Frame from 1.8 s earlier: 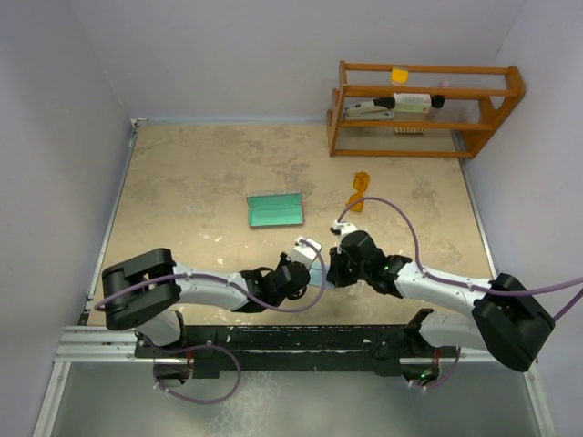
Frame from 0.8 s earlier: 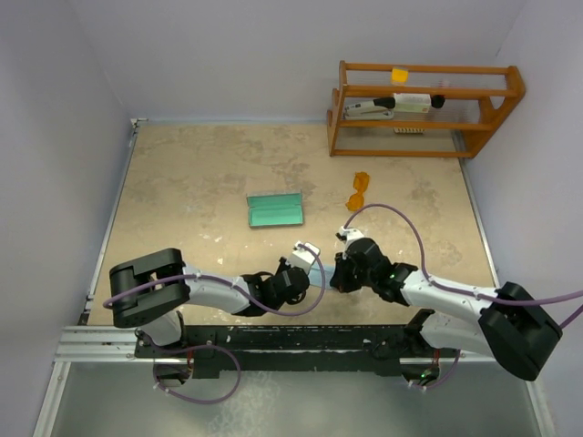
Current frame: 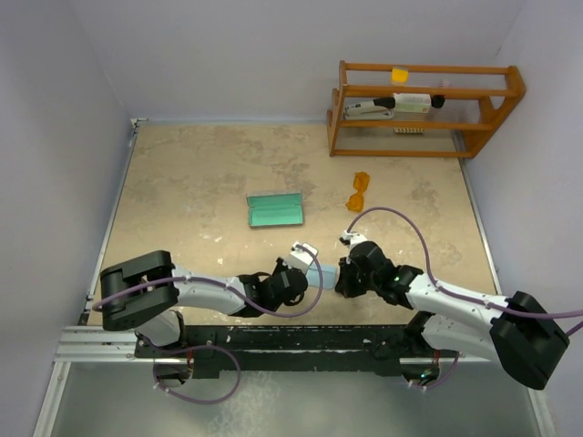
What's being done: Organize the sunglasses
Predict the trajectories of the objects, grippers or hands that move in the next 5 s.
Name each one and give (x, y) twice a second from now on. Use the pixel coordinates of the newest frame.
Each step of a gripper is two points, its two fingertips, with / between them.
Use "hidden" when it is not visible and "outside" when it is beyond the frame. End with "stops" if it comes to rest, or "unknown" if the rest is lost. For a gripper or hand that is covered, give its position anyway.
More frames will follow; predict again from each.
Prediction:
robot's left gripper: (294, 274)/(295, 274) (290, 266)/(292, 267) (290, 264)/(292, 264) (283, 266)/(292, 269) (283, 264)/(291, 267) (285, 268)/(292, 270) (285, 269)/(292, 272) (287, 268)/(293, 271) stops

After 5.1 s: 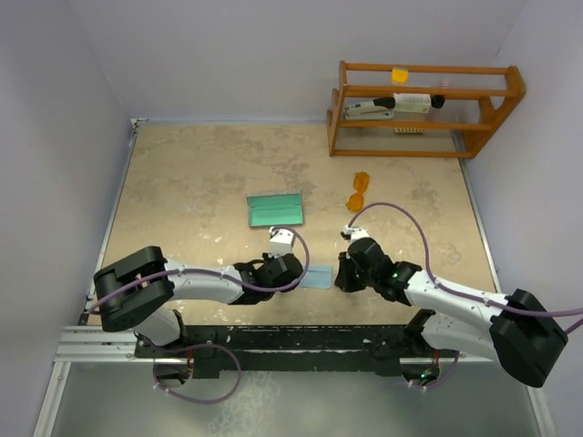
light blue cloth: (312, 277) (312, 277) (312, 277) (312, 277) (312, 277) (312, 277) (311, 277) (307, 275) (296, 265) (289, 250) (286, 238)
robot's left gripper: (288, 273)/(289, 273) (289, 275)/(290, 275) (290, 275)/(291, 275) (290, 275)/(291, 275) (290, 275)/(291, 275) (289, 276)/(290, 276) (289, 276)/(290, 276) (288, 276)/(290, 276) (284, 268)/(285, 267) (267, 241)/(268, 241) (262, 229)/(263, 229)
robot's right gripper: (335, 282)/(336, 282) (329, 275)/(332, 274) (332, 277)/(335, 276) (330, 279)/(336, 278) (328, 279)/(334, 278) (325, 279)/(329, 279) (327, 279)/(327, 279) (326, 278)/(326, 278) (311, 258)/(311, 258) (301, 249)/(301, 249) (297, 238)/(297, 238)

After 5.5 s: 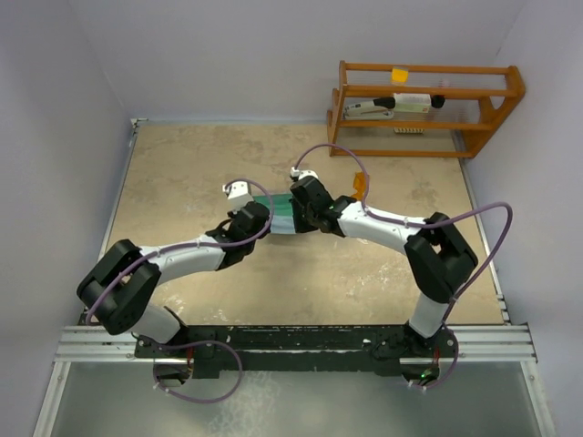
light blue cloth: (281, 224) (280, 218) stops
robot's left gripper: (259, 220)/(260, 219) (260, 210)/(261, 210) (257, 207)/(258, 207) (258, 204)/(259, 204) (258, 203)/(259, 203) (257, 212)/(258, 211) stops
robot's right gripper: (297, 225)/(297, 225) (294, 216)/(294, 216) (293, 212)/(293, 212) (291, 208)/(291, 208) (293, 206)/(293, 206) (293, 213)/(293, 213) stops

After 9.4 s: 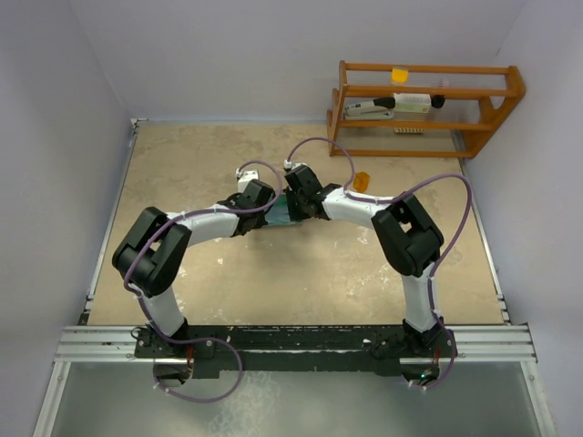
robot's left gripper: (254, 220)/(255, 220) (250, 212)/(251, 212) (250, 203)/(251, 203) (251, 199)/(252, 199) (249, 191)/(250, 191) (243, 179)/(244, 179) (251, 183)/(252, 183) (251, 192)/(252, 191) (254, 202)/(255, 202) (258, 209)/(259, 208) (261, 212)/(262, 212)
robot's right gripper: (294, 216)/(294, 216) (294, 216)/(294, 216) (296, 213)/(296, 213) (297, 223)/(297, 223) (297, 227)/(297, 227) (296, 229)/(296, 229) (295, 230)/(295, 230) (296, 221)/(296, 221) (297, 213)/(297, 213) stops

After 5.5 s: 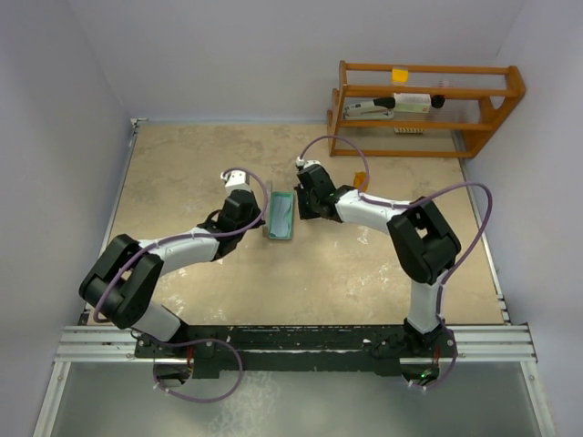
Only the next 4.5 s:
robot's right gripper: (302, 213)/(302, 213) (303, 216)/(303, 216) (326, 203)/(326, 203) (354, 202)/(357, 202) (359, 197)/(368, 200) (357, 190)/(366, 193) (355, 191)/(363, 194) (356, 194)/(359, 195) (356, 194)/(359, 195) (345, 189)/(348, 189)

